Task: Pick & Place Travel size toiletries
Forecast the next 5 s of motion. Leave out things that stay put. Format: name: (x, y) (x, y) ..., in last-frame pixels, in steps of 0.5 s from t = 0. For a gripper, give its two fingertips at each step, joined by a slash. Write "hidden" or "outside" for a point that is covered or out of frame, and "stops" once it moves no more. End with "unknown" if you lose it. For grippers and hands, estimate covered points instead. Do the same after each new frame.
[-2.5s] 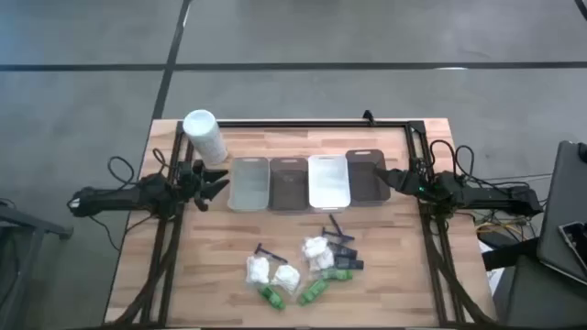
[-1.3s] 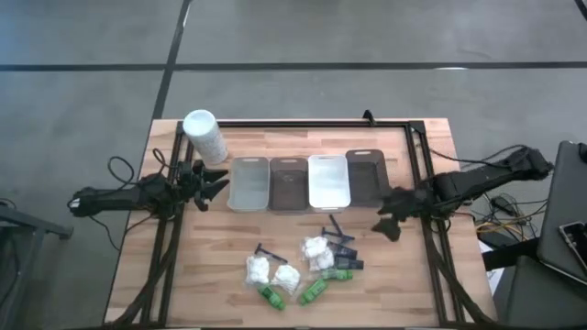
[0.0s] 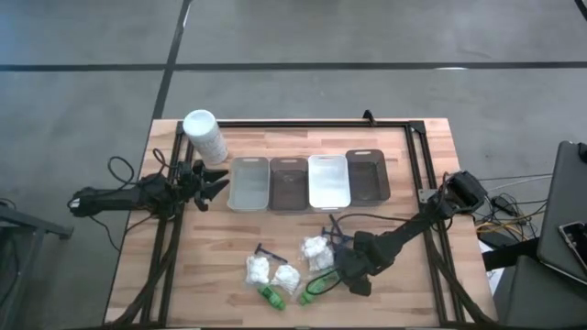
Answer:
dark blue razor: (338, 227) (338, 227) (338, 227) (338, 227) (338, 227) (338, 227) (340, 230) hidden (349, 228) stops
robot's right gripper: (355, 278)/(357, 259) (358, 269)/(358, 262) (363, 273)/(365, 266) (369, 238)/(375, 235) (365, 195)/(370, 195) (359, 183)/(366, 184) (343, 186)/(359, 187) (342, 210)/(360, 205) (336, 259)/(349, 249) (341, 277)/(351, 268) (334, 274)/(343, 262)

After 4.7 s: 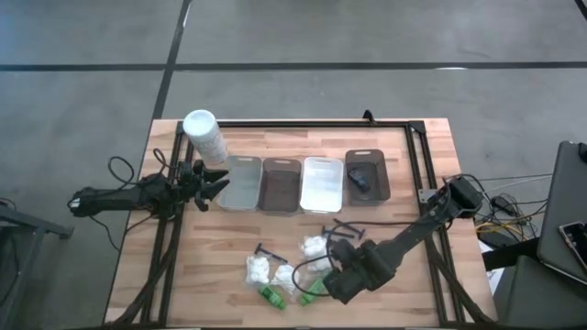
black toiletry tube: (341, 248) hidden hidden (341, 248) (341, 248) (341, 248) (340, 248) hidden hidden (367, 182) (364, 176)
robot's right gripper: (336, 273)/(347, 263) (334, 274)/(344, 261) (335, 270)/(344, 255) (340, 269)/(346, 255) (355, 262)/(361, 248) (351, 262)/(355, 244) (346, 260)/(350, 247) (347, 259)/(350, 254) (344, 263)/(349, 259) (373, 199)/(379, 200) (368, 186)/(376, 187)

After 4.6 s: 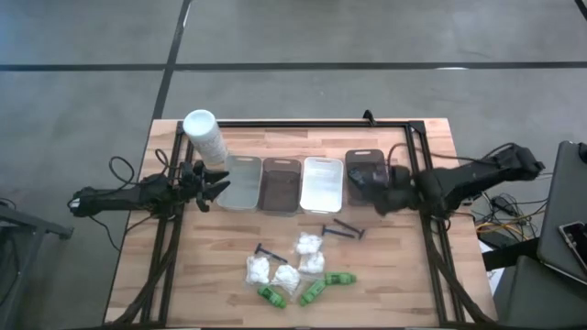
robot's left gripper: (230, 175)/(232, 183) (230, 175)/(232, 183) (230, 175)/(232, 183) (230, 175)/(232, 183) (232, 181)/(231, 180) (233, 185)/(230, 184) (253, 201)/(251, 210) (268, 227)/(267, 239) (274, 245)/(271, 257) (283, 248)/(280, 260) (276, 254)/(272, 265)
robot's right gripper: (374, 194)/(380, 195) (369, 183)/(377, 185) (357, 190)/(371, 190) (358, 224)/(371, 220) (341, 251)/(352, 243) (336, 261)/(346, 251) (341, 264)/(351, 256) (342, 269)/(355, 260) (347, 279)/(362, 267) stops

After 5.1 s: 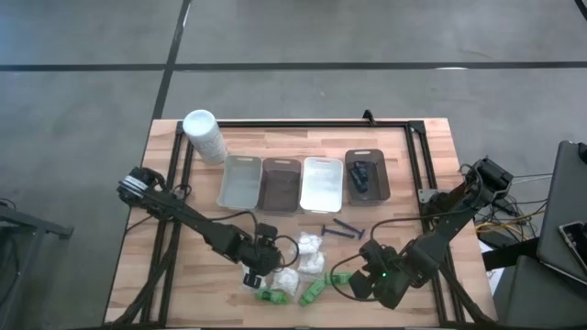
robot's left gripper: (277, 255)/(274, 267) (273, 253)/(269, 264) (278, 250)/(276, 259) (275, 252)/(273, 260) (276, 250)/(276, 251) (288, 225)/(288, 227) (284, 168)/(286, 169) (285, 166)/(287, 167) (280, 168)/(288, 171) (289, 204)/(289, 215) (306, 229)/(304, 240)
robot's right gripper: (350, 280)/(362, 270) (350, 278)/(361, 269) (351, 277)/(360, 270) (350, 276)/(361, 267) (349, 276)/(362, 265) (348, 276)/(362, 264) (346, 272)/(360, 262) (346, 269)/(358, 261) (345, 264)/(357, 255) (344, 259)/(355, 247) (349, 263)/(361, 249)

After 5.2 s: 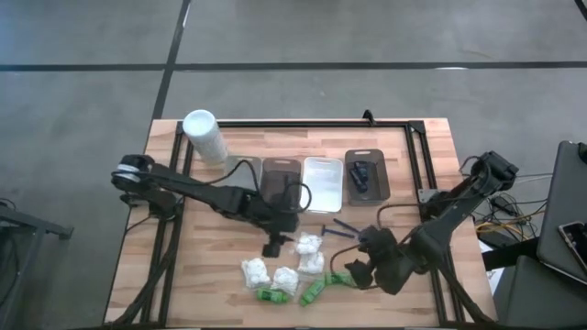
dark blue razor: (338, 234) (338, 234) (338, 234) (338, 234) (337, 234) (335, 235) (331, 232) (319, 213) (309, 196) (301, 183) (298, 180)
robot's left gripper: (295, 228)/(293, 239) (263, 218)/(261, 228) (255, 207)/(255, 217) (256, 204)/(255, 214) (256, 201)/(256, 211) (257, 201)/(257, 210) (261, 198)/(262, 208) (268, 195)/(269, 205) (289, 182)/(288, 190) (296, 175)/(294, 183) (301, 179)/(299, 187)
robot's right gripper: (345, 266)/(358, 251) (340, 253)/(348, 237) (340, 245)/(344, 231) (342, 246)/(344, 232) (341, 244)/(343, 232) (342, 245)/(345, 235) (341, 242)/(342, 242) (330, 234)/(331, 233) (307, 199)/(307, 198) (299, 190)/(299, 189) (296, 189)/(297, 188)

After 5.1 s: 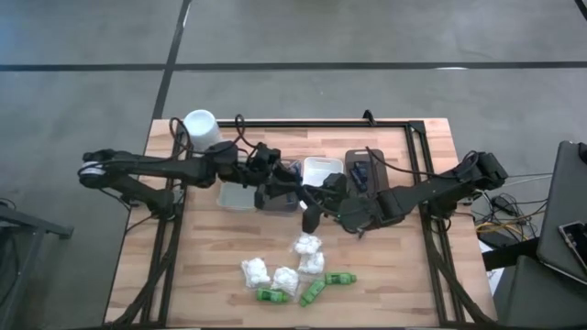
dark blue razor: (298, 180) (297, 180) (293, 178) (278, 171) (280, 186) (282, 191) stops
robot's left gripper: (302, 179)/(300, 187) (301, 182)/(301, 184) (300, 180)/(300, 182) (277, 167)/(278, 168) (278, 182)/(280, 183) (276, 181)/(282, 183) (272, 170)/(275, 175) (262, 164)/(264, 170) (261, 166)/(263, 174) (262, 154)/(265, 164) (264, 156)/(267, 165)
robot's right gripper: (296, 189)/(297, 188) (296, 189)/(297, 188) (295, 193)/(303, 186) (321, 196)/(336, 191) (321, 198)/(336, 193) (324, 209)/(340, 202) (340, 242)/(353, 229) (353, 245)/(362, 233) (356, 244)/(363, 230) (344, 240)/(352, 227) (349, 235)/(355, 224)

